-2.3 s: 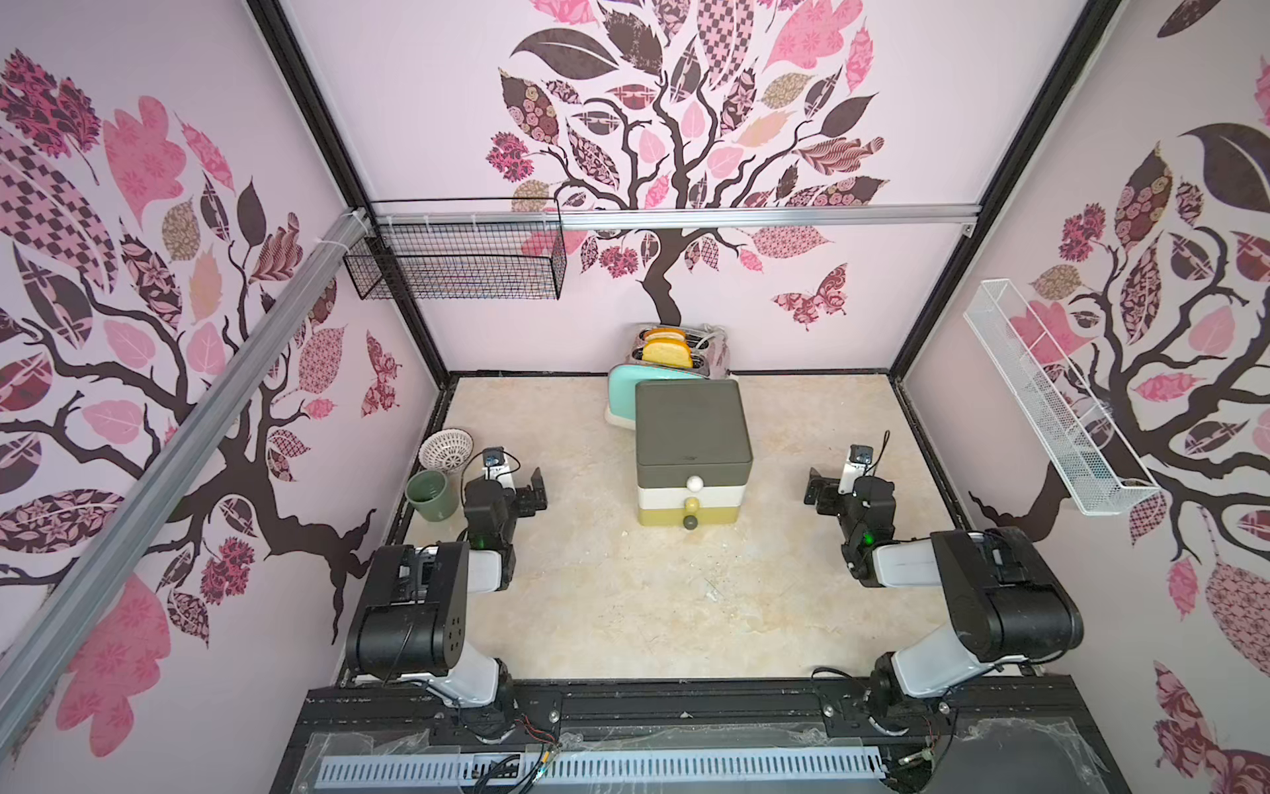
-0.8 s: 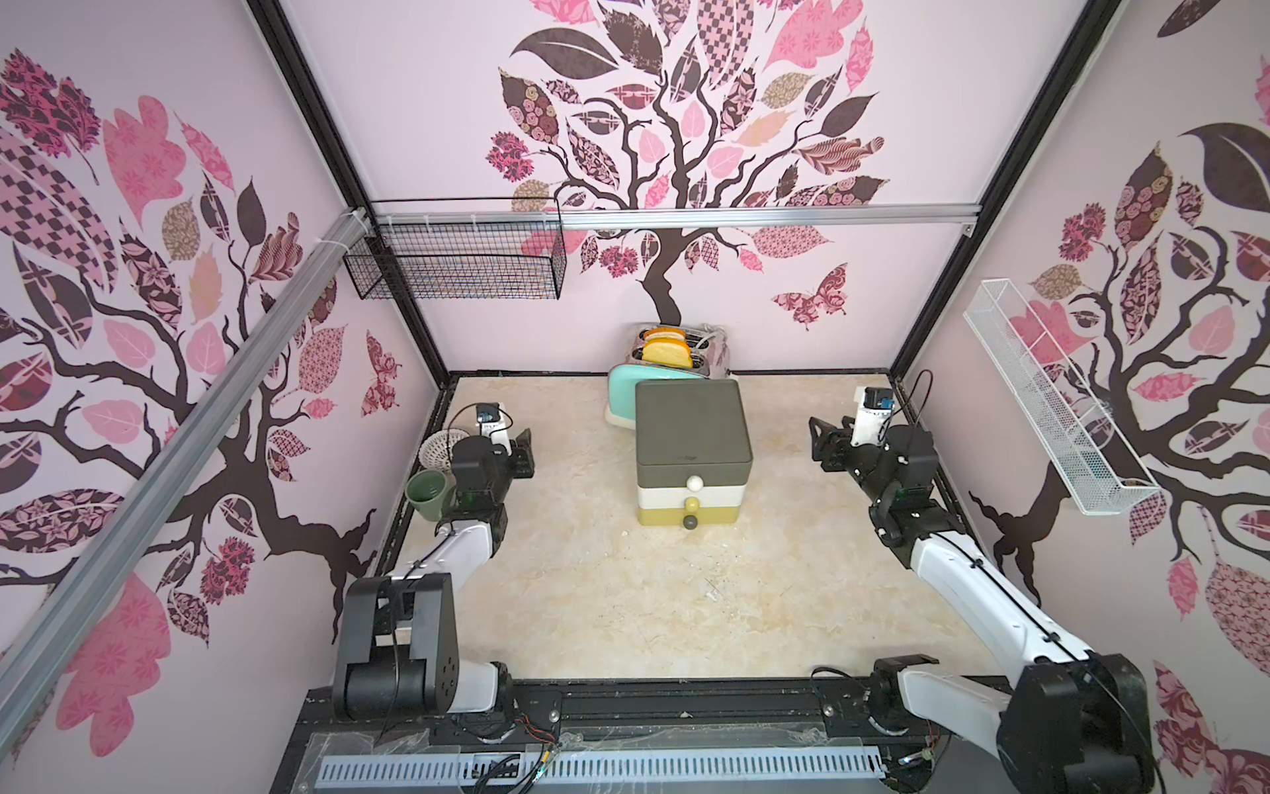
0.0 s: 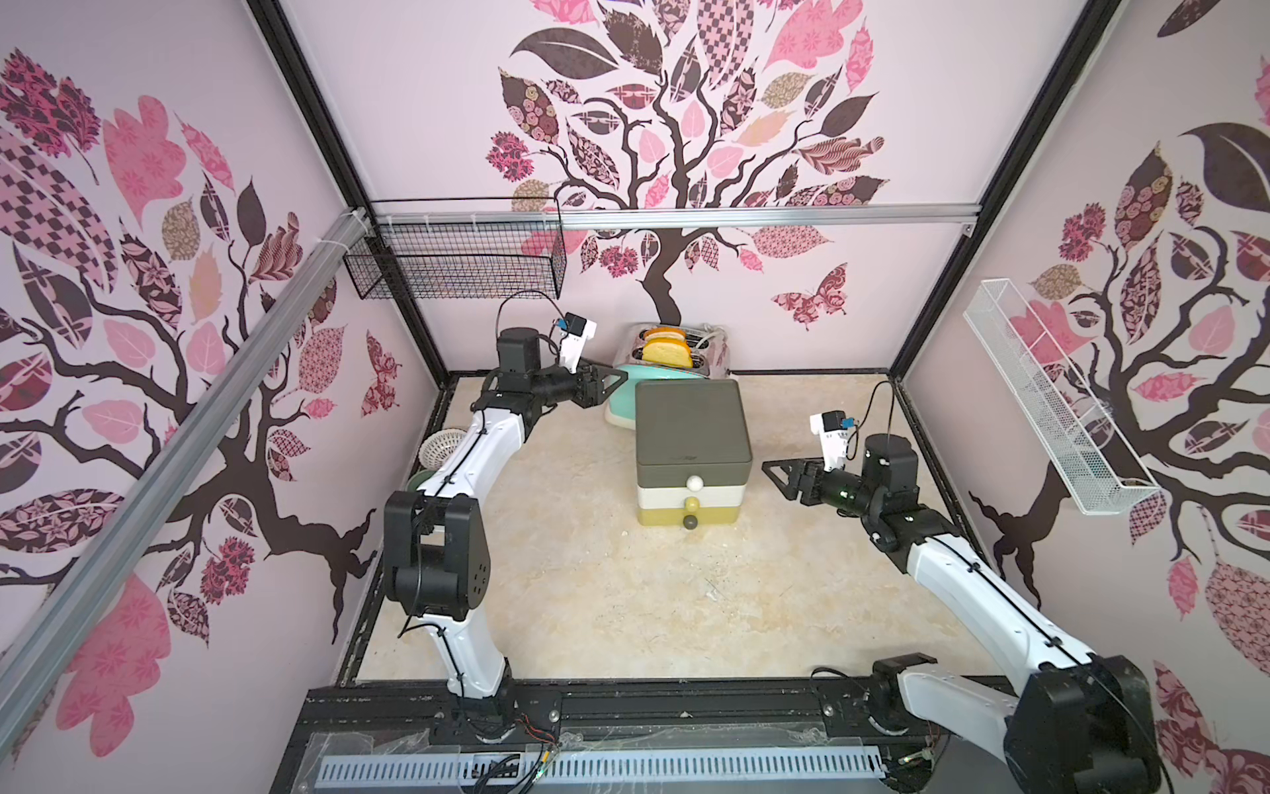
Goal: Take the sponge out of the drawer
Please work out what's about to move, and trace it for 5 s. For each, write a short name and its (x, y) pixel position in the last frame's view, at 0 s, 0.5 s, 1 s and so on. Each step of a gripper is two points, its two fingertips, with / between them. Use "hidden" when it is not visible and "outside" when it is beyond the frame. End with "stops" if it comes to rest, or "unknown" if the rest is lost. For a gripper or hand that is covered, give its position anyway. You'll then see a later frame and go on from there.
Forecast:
robot's left gripper: (613, 366)/(627, 374) (642, 379)/(656, 388) (631, 380)/(646, 390) (627, 373)/(642, 384) (636, 382)/(645, 391) (628, 388)/(636, 395) (617, 405)/(630, 416) (630, 372)/(644, 386) (627, 391)/(637, 404) (632, 400)/(639, 408) (630, 401)/(636, 409)
robot's right gripper: (762, 466)/(780, 465) (753, 448)/(768, 448) (731, 450)/(745, 450) (729, 448)/(744, 448) (726, 441)/(741, 440) (718, 425)/(731, 424) (715, 419)/(723, 418) (759, 418)/(774, 413) (734, 493)/(748, 490) (716, 499)/(730, 496) (704, 498)/(718, 494)

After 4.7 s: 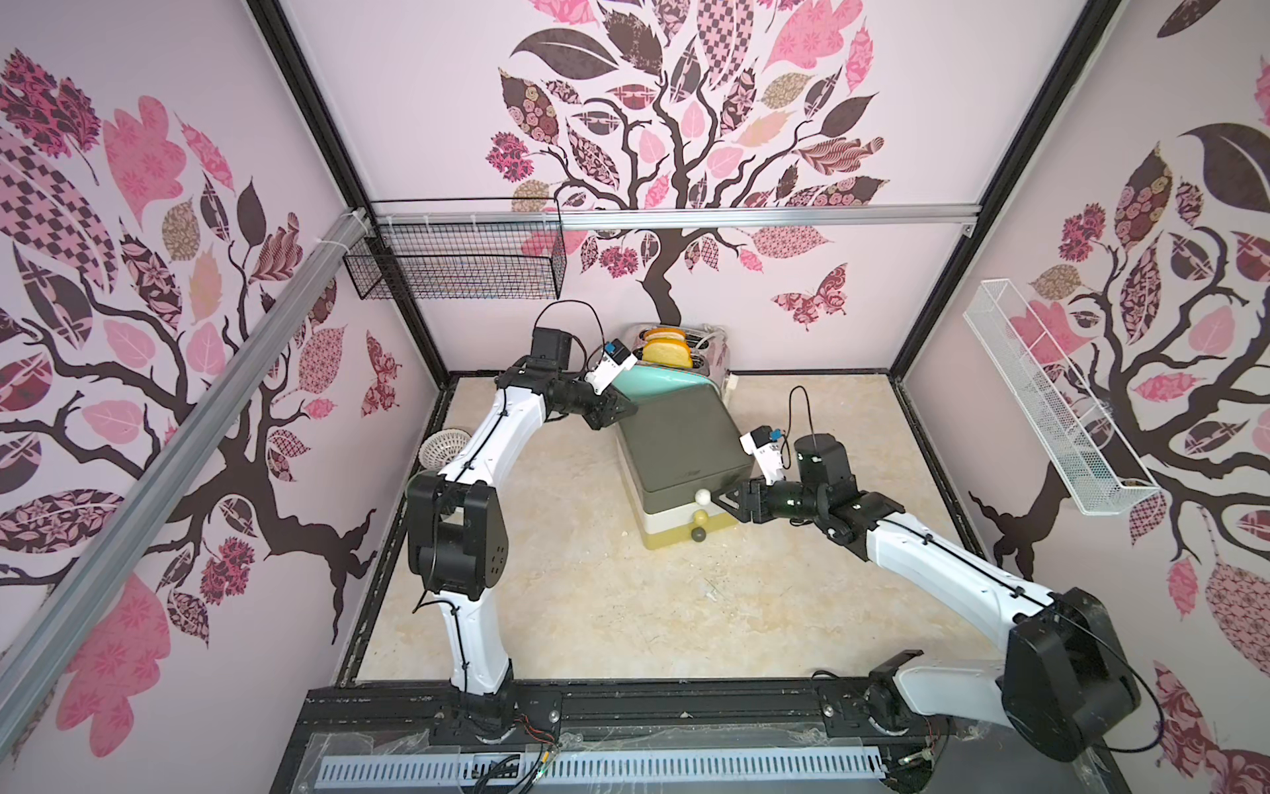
olive drawer with white knob: (685, 447) (685, 447) (686, 447) (688, 450) (714, 496) (722, 507) stops
robot's right gripper: (710, 497)/(724, 494) (697, 501)/(712, 496) (696, 499)/(709, 495) (706, 499)/(715, 497) (737, 543)/(746, 539) (748, 558)/(761, 553) (757, 543)/(775, 534) (715, 519)/(735, 508) (711, 525)/(730, 514) (709, 517)/(715, 514) (725, 501)/(726, 501)

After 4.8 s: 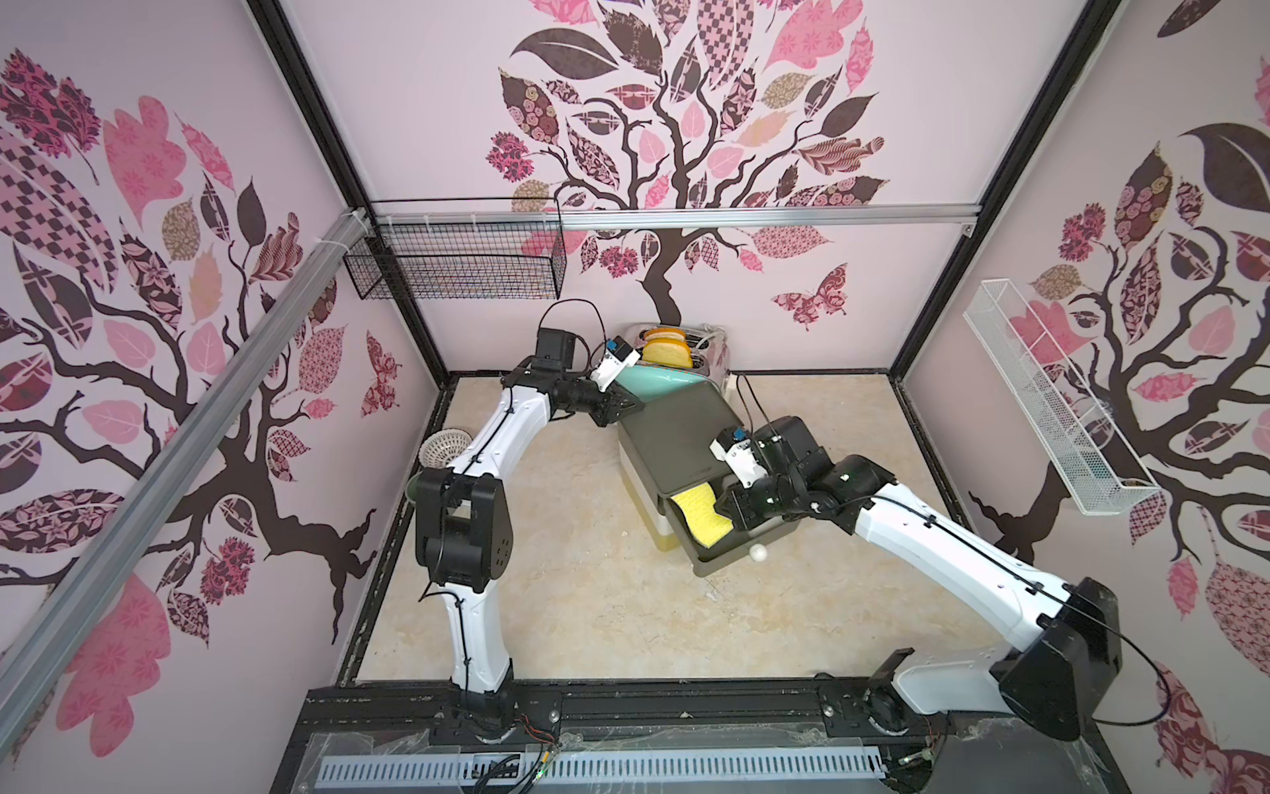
wavy yellow sponge: (702, 514) (737, 494) (825, 445) (829, 459) (810, 482) (810, 482) hidden hidden hidden hidden hidden
robot's right gripper: (716, 508)/(716, 508) (749, 493)/(749, 492) (864, 433)/(864, 433) (834, 468)/(835, 468) (821, 473)/(835, 478) (780, 416)/(797, 410) (748, 498)/(764, 487) (739, 510)/(756, 498) (739, 514)/(756, 501) (748, 497)/(749, 497) (759, 481)/(760, 481)

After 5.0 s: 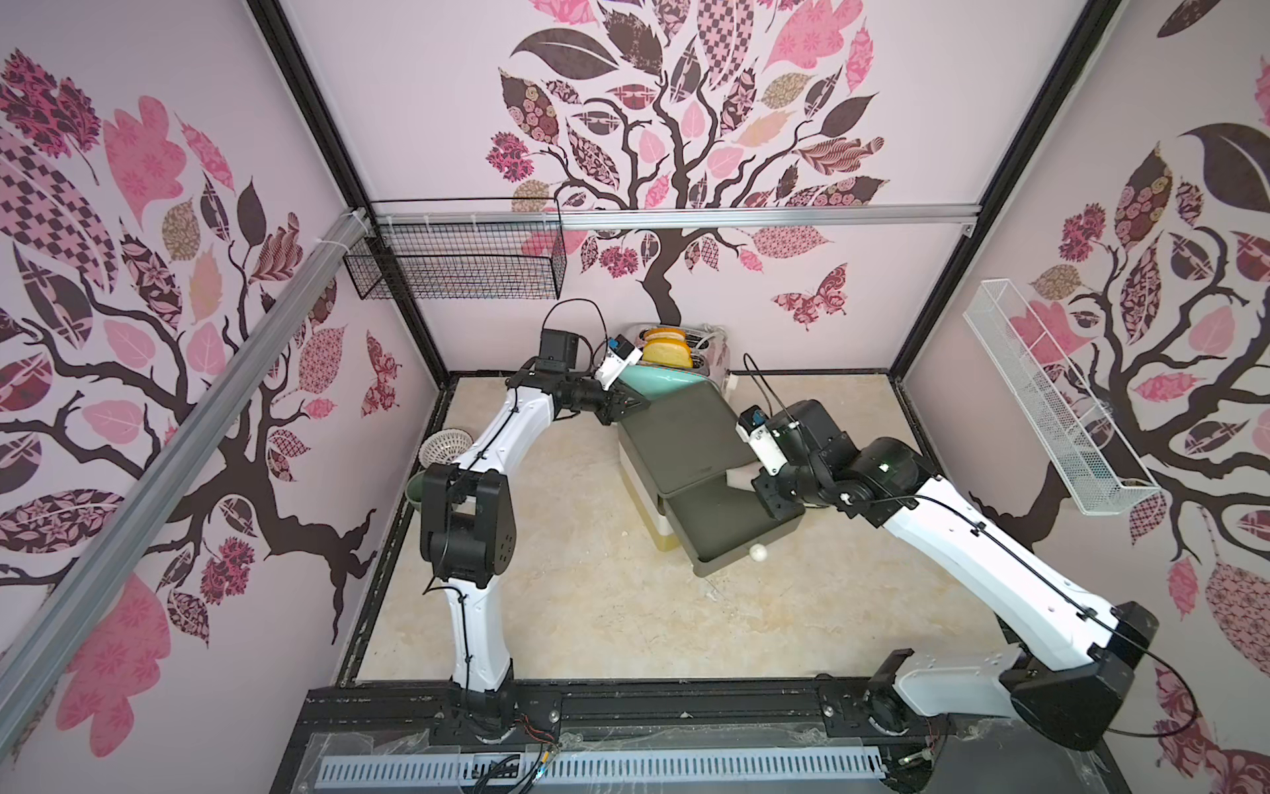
olive drawer with white knob: (722, 508) (722, 508) (722, 508) (722, 508) (722, 508) (722, 508) (722, 508) (722, 508) (712, 502) (699, 479) (685, 454)
pale pink sponge: (756, 478) (859, 449) (859, 482) (857, 476) (857, 476) hidden (857, 476) stops
robot's right gripper: (761, 480)/(762, 479) (851, 444)/(852, 444) (862, 489)/(862, 489) (853, 481)/(859, 481) (825, 434)/(843, 433) (804, 472)/(804, 472) (783, 532)/(783, 532) (768, 555)/(768, 554) (750, 537)/(750, 537) (736, 514)/(737, 514) (722, 485)/(722, 485)

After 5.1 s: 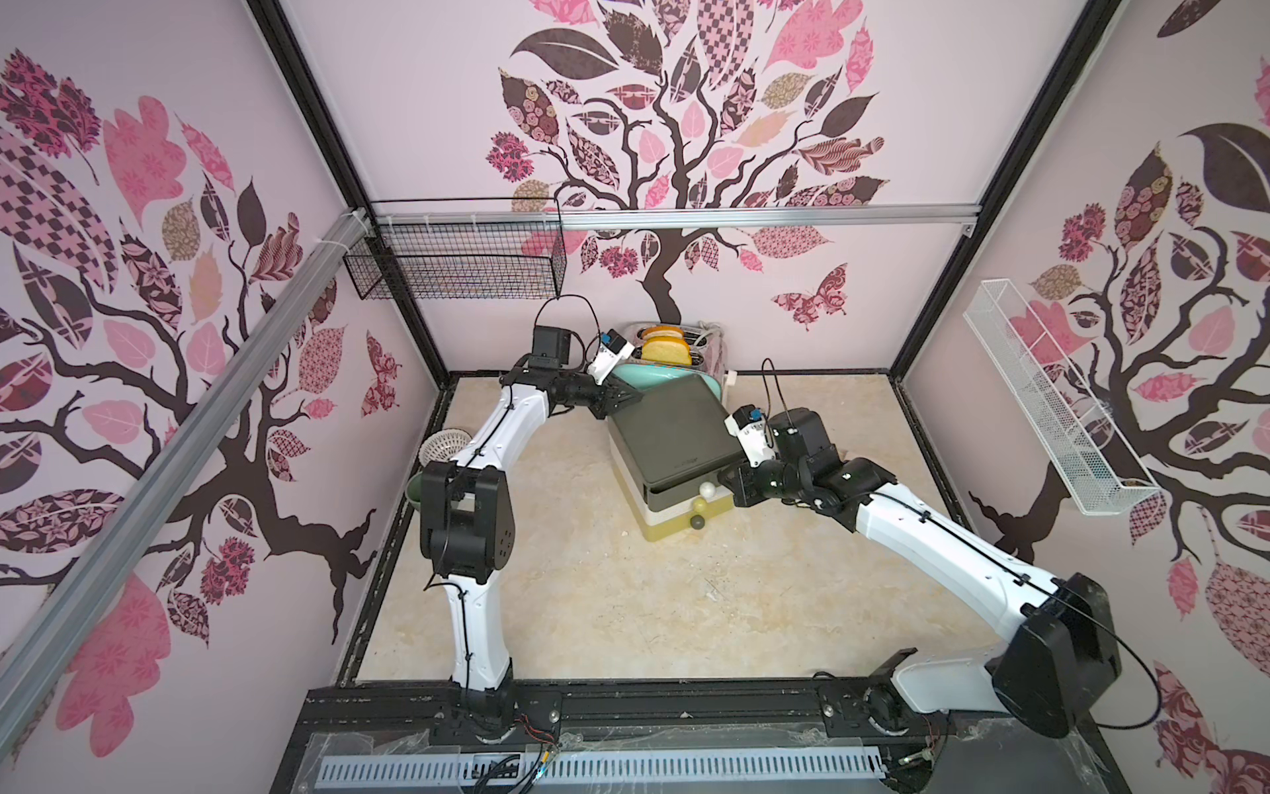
white drawer with yellow knob: (679, 466) (679, 466) (679, 466) (679, 466) (679, 466) (679, 466) (679, 466) (679, 466) (679, 466) (683, 472) (698, 500)
robot's right gripper: (718, 477)/(719, 477) (712, 475)/(712, 475) (729, 491)/(748, 485) (719, 504)/(736, 503) (717, 509)/(732, 510) (709, 502)/(721, 506) (705, 504)/(716, 507) (697, 501)/(706, 504) (696, 500)/(704, 503) (696, 500)/(701, 502) (716, 536)/(722, 537)

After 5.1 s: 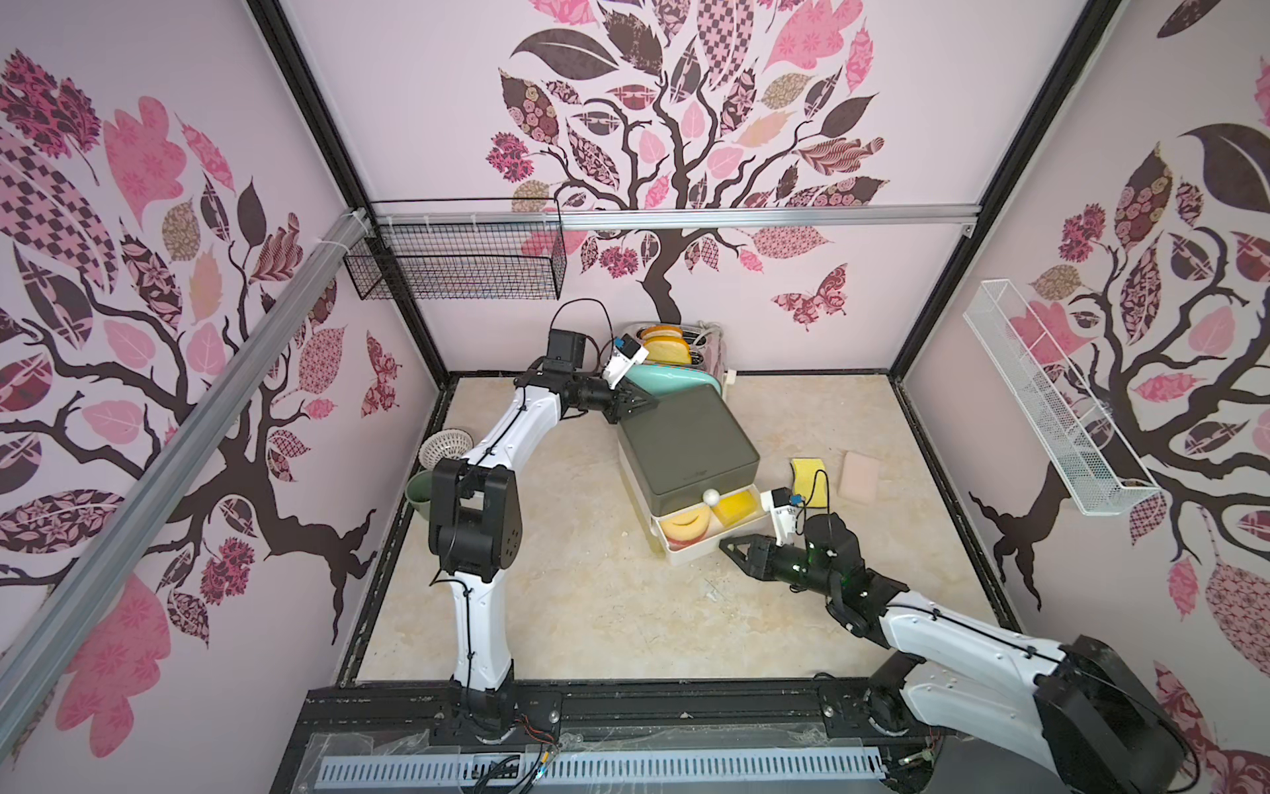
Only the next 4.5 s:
white drawer with yellow knob: (702, 508) (716, 536) stops
round smiley face sponge: (685, 518) (696, 548) (698, 550) (698, 550) (698, 550) (698, 550) (698, 550) (702, 545) (732, 525) (796, 488)
rectangular golden yellow sponge: (730, 500) (742, 528) stops
robot's right gripper: (720, 545)/(727, 545) (738, 583)/(745, 583) (739, 590)/(755, 588) (724, 566)/(742, 559) (719, 539)/(737, 535) (716, 543)/(733, 538) (712, 542)/(723, 540) (720, 543)/(720, 542) (741, 516)/(742, 516) (824, 483)/(824, 483)

